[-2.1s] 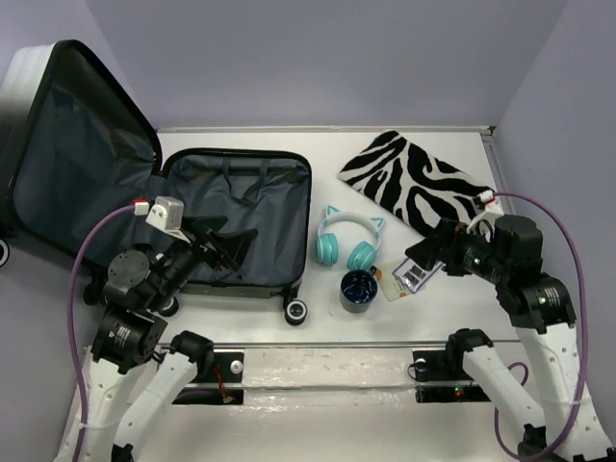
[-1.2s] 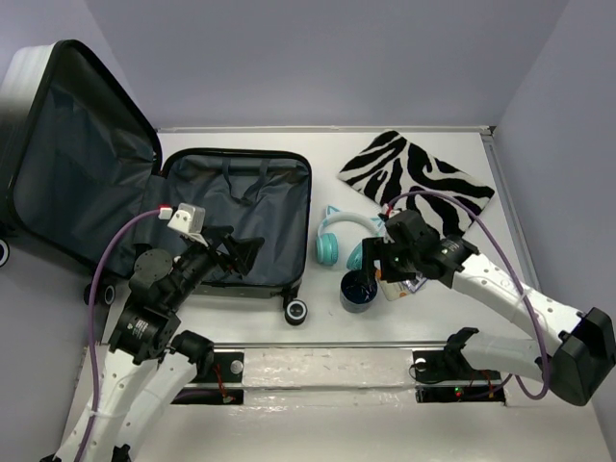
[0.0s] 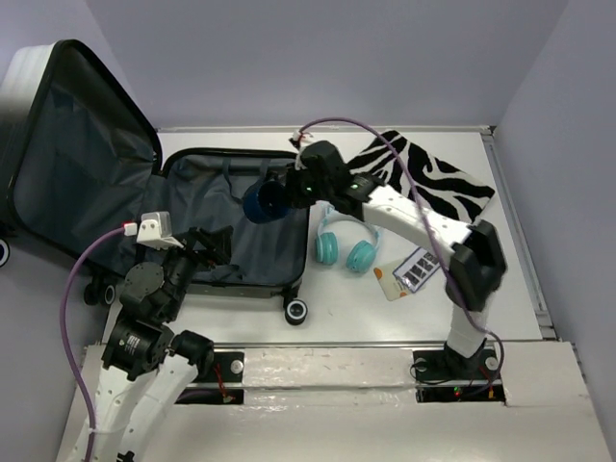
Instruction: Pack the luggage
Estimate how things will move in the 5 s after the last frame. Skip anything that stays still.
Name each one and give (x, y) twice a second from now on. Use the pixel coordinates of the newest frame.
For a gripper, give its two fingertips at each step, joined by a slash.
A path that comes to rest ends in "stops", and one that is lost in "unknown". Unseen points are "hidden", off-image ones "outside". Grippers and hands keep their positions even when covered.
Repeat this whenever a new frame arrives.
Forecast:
dark blue mug: (266, 199) (240, 209) (233, 214) (233, 214) (233, 214) (233, 214) (233, 214) (233, 214) (233, 214) hidden hidden
teal cat-ear headphones: (348, 241) (348, 241) (348, 241) (351, 243) (357, 247) (359, 248) (357, 245) (353, 241) (281, 209) (220, 232) (211, 248)
robot's right gripper: (281, 199)/(282, 198) (251, 203)/(252, 203) (242, 215)/(261, 206) (343, 230)/(374, 230) (350, 247)/(380, 248) (361, 235)/(393, 237) (381, 248)/(401, 251) (385, 241)/(387, 241) (307, 179)/(309, 179) (227, 223)/(248, 214) (340, 198)/(368, 201)

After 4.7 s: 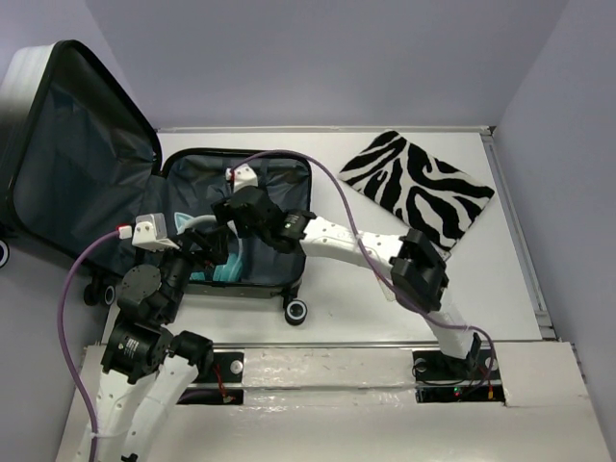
silver pack with dark squares: (422, 266) (422, 266) (422, 266) (411, 259) (360, 233) (297, 222) (259, 217) stops
cream sachet with orange spots: (398, 279) (398, 279) (398, 279) (398, 279) (398, 279) (398, 279) (398, 279) (391, 273) (377, 264) stops
robot's left gripper: (194, 229)/(226, 225) (192, 231)/(223, 229) (192, 236)/(223, 238) stops
robot's right gripper: (225, 221)/(253, 209) (401, 235)/(429, 248) (419, 261)/(443, 278) (415, 255)/(425, 263) (363, 229)/(375, 233) (277, 197)/(308, 198) (390, 282)/(421, 293) (382, 278)/(398, 283) (384, 270)/(384, 270) (313, 212)/(330, 213) (363, 254)/(394, 257)

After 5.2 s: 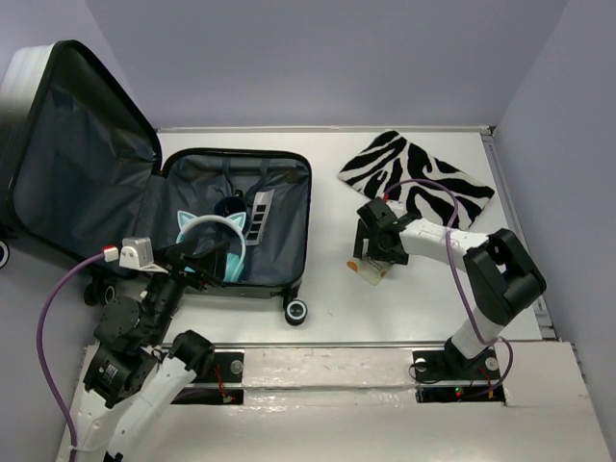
cream sachet with orange spots: (372, 262) (364, 251) (369, 256) (365, 251) (348, 252) (352, 257) (353, 259) (350, 260) (292, 238) (197, 201) (185, 195)
robot's left gripper: (198, 236)/(228, 239) (198, 236)/(228, 239) (198, 236)/(228, 239) (199, 236)/(229, 238) (197, 235)/(228, 237) (198, 235)/(229, 236) (198, 235)/(229, 236) (198, 235)/(229, 236) (199, 235)/(229, 236) (199, 233)/(230, 233) (220, 230)/(251, 230)
robot's right gripper: (362, 256)/(392, 260) (367, 252)/(367, 252) (360, 253)/(389, 255) (362, 248)/(380, 246) (360, 253)/(360, 253) (354, 251)/(381, 251) (345, 261)/(373, 256) (353, 262)/(353, 262) (354, 239)/(354, 239) (282, 199)/(311, 195) (365, 199)/(389, 197)

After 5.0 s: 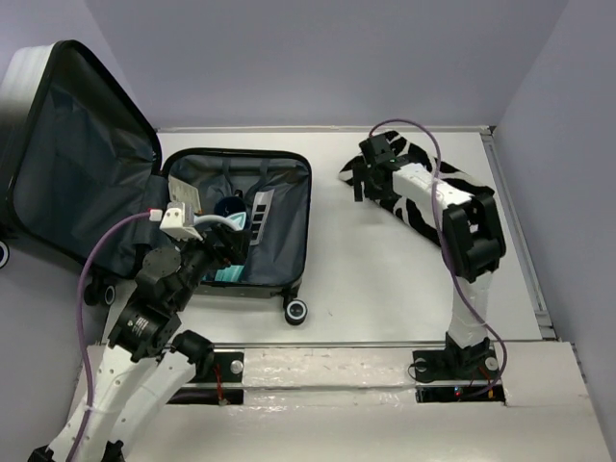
zebra-print towel: (416, 188) (417, 197) (414, 221) (413, 227) (413, 227) (413, 227) (413, 227) (410, 225) (409, 204) (301, 144) (225, 206)
robot's left gripper: (220, 230)/(251, 230) (258, 218)/(286, 218) (321, 205)/(352, 204) (352, 188)/(382, 189) (337, 205)/(364, 206) (368, 210)/(372, 209) (371, 209)/(372, 209) (371, 209)/(373, 209) (377, 198)/(379, 198) (260, 107)/(262, 106) (147, 157)/(180, 138)
robot's right gripper: (365, 199)/(389, 197) (396, 211)/(396, 211) (390, 249)/(416, 253) (404, 225)/(430, 232) (410, 227)/(438, 235) (455, 212)/(482, 232) (467, 232)/(481, 257) (444, 230)/(446, 235) (445, 198)/(446, 199) (342, 144)/(343, 144) (255, 211)/(275, 216)

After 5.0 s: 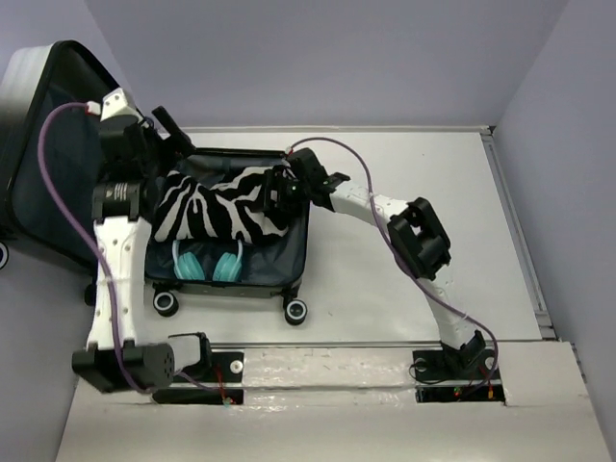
teal cat-ear headphones: (209, 248) (209, 248) (209, 248) (210, 248) (214, 245) hidden (260, 244) (260, 244) (265, 240) (328, 246) (333, 246)
space-print suitcase: (151, 188) (151, 188) (151, 188) (154, 186) (185, 186) (249, 203) (274, 203) (274, 203) (275, 200) (308, 205) (310, 206)
robot's left gripper: (154, 157)/(186, 138) (72, 278)/(95, 240) (69, 261)/(83, 238) (67, 251)/(68, 248) (135, 217)/(138, 215) (262, 220)/(303, 238) (177, 137)/(213, 127) (196, 93)/(226, 81) (190, 91)/(217, 78) (193, 81)/(219, 69) (246, 151)/(259, 146)
robot's right gripper: (253, 209)/(273, 214) (270, 191)/(295, 188) (291, 222)/(315, 212) (304, 216)/(327, 210) (309, 212)/(310, 212) (332, 201)/(335, 202) (379, 180)/(379, 180) (315, 248)/(315, 248) (327, 248)/(327, 248) (410, 214)/(416, 215) (403, 233)/(403, 233)

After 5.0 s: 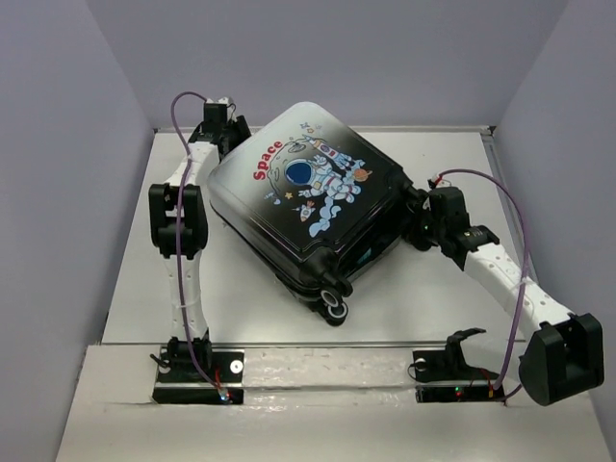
space-print suitcase: (310, 206) (305, 216) (315, 201) (318, 198) (319, 198) (319, 198) (322, 197) (325, 197) (333, 192) (339, 188) (341, 188)
robot's left gripper: (246, 153)/(258, 148) (214, 193)/(227, 187) (228, 248)/(242, 243) (244, 241)/(255, 237) (277, 262)/(282, 262) (293, 277)/(297, 278) (303, 274)/(308, 274) (313, 274)/(318, 274) (304, 229)/(317, 229) (222, 143)/(248, 129) (245, 166)/(265, 153)
robot's right gripper: (402, 234)/(402, 234) (390, 221)/(390, 221) (328, 118)/(354, 119) (373, 224)/(373, 224) (351, 292)/(360, 285) (343, 284)/(349, 279) (349, 281)/(349, 281) (321, 307)/(321, 307) (289, 297)/(289, 297) (347, 253)/(347, 253) (416, 188)/(444, 201)

